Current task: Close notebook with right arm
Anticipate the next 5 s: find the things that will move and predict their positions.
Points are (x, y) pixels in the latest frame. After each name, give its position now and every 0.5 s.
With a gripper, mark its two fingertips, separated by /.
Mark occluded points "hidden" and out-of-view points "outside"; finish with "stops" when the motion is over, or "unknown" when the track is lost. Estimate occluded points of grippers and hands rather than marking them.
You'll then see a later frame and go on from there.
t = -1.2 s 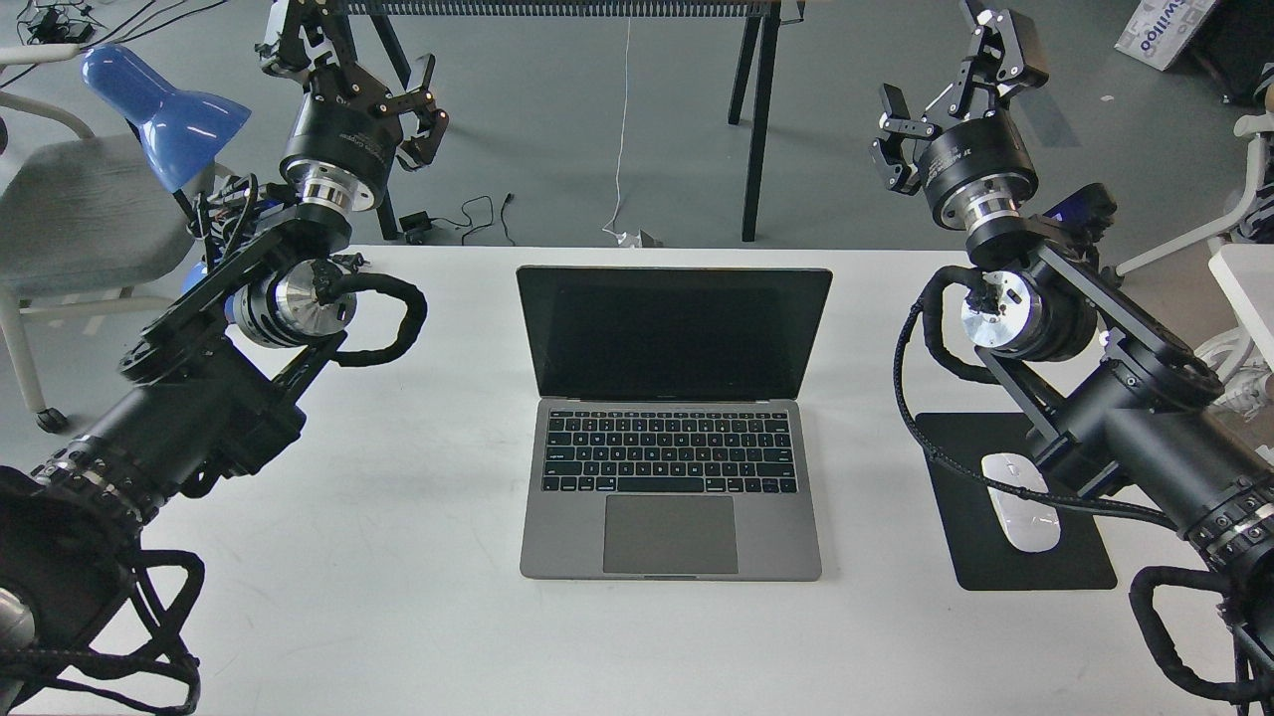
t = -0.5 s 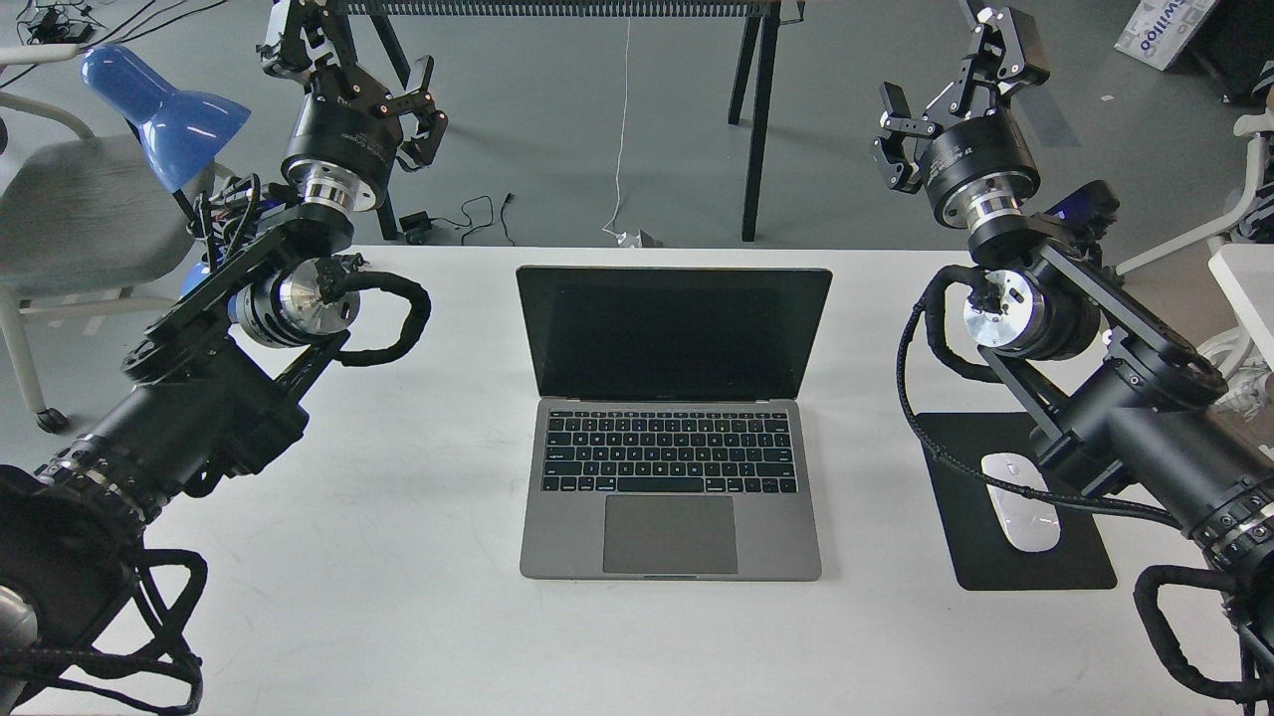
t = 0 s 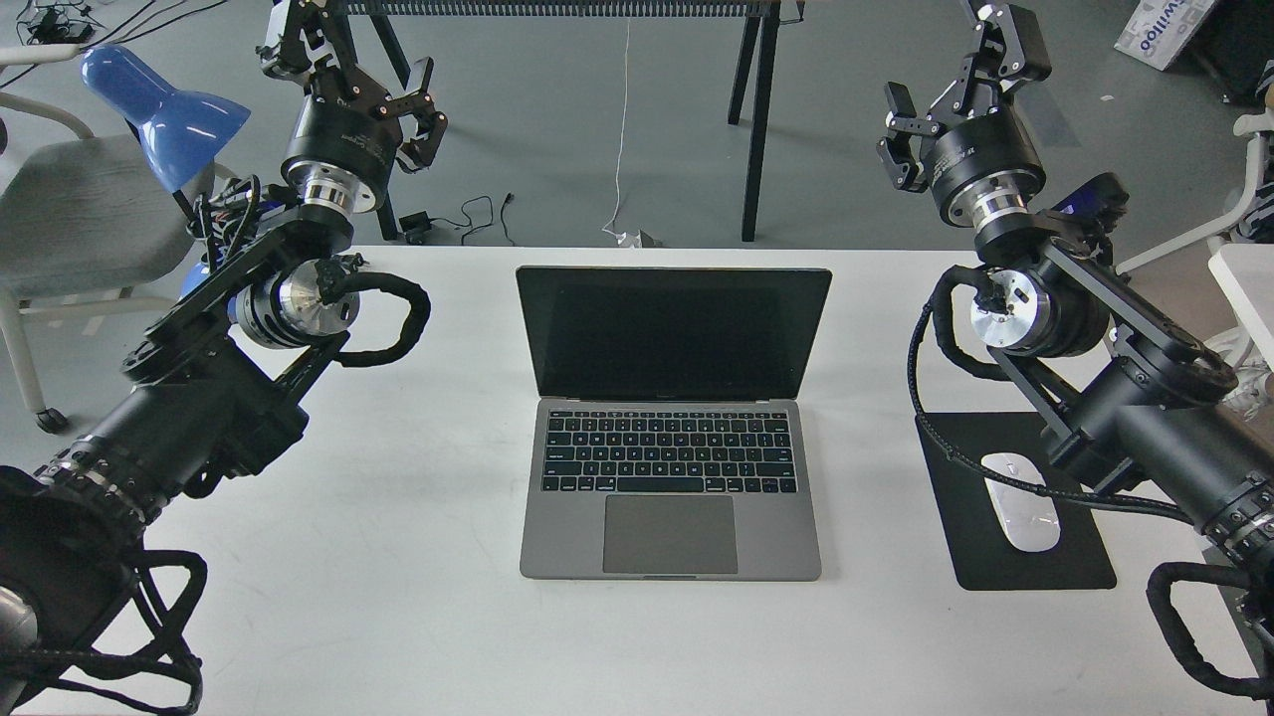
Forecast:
gray laptop: (671, 422) (671, 422) (671, 426) (671, 435) (671, 461) (671, 485) stops
robot's right gripper: outside/(895, 77) outside/(829, 77) (760, 121)/(764, 194) (718, 147)/(723, 219) (735, 217)/(737, 289) (723, 342)/(726, 410) (707, 409)/(708, 479) (703, 442)/(705, 512) (672, 386)/(672, 459) (801, 110)/(780, 192) outside/(907, 44)

